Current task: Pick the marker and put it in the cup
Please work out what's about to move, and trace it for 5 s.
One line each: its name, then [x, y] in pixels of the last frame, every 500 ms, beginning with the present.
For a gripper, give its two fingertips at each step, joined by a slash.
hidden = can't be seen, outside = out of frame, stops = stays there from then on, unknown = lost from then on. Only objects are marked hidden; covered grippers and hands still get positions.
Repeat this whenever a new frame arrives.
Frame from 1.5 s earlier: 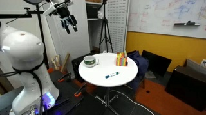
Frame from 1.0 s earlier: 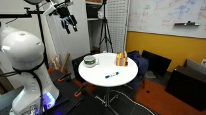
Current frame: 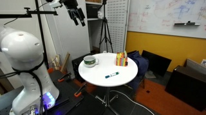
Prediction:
gripper: [84, 26]/[78, 25] [91, 27]/[84, 23] [96, 30]/[90, 24] [103, 33]/[98, 27] [107, 40]/[102, 34] [110, 47]/[106, 41] [115, 53]/[111, 46] [119, 55]/[114, 49] [119, 55]/[114, 49] [117, 60]/[113, 54] [116, 66]/[112, 60]

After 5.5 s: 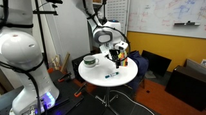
green and white marker: [112, 75] [112, 75] [112, 75] [112, 75] [112, 75] [112, 74] [112, 71] [112, 67] [114, 62] [113, 53] [107, 49]
gripper: [118, 68]/[114, 62] [119, 70]/[115, 64] [119, 73]/[115, 67] [119, 75]/[115, 70] [118, 76]/[115, 72] [117, 75]/[116, 74] [118, 73]/[117, 71] [118, 67]/[117, 66] [120, 60]/[119, 59] [118, 51]/[117, 50] [111, 46]/[110, 46]

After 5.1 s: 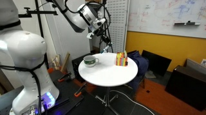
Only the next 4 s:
green and white marker: [107, 48] [103, 47] [100, 46] [96, 47] [95, 48] [95, 49] [94, 50] [92, 51] [93, 57]
gripper: [110, 46]/[110, 46] [105, 44]/[105, 44] [104, 44]/[103, 44] [100, 45]/[99, 45] [98, 45]/[97, 45] [99, 46]/[98, 46] [97, 47]/[96, 47] [95, 48]/[94, 47] [94, 50]/[92, 49]

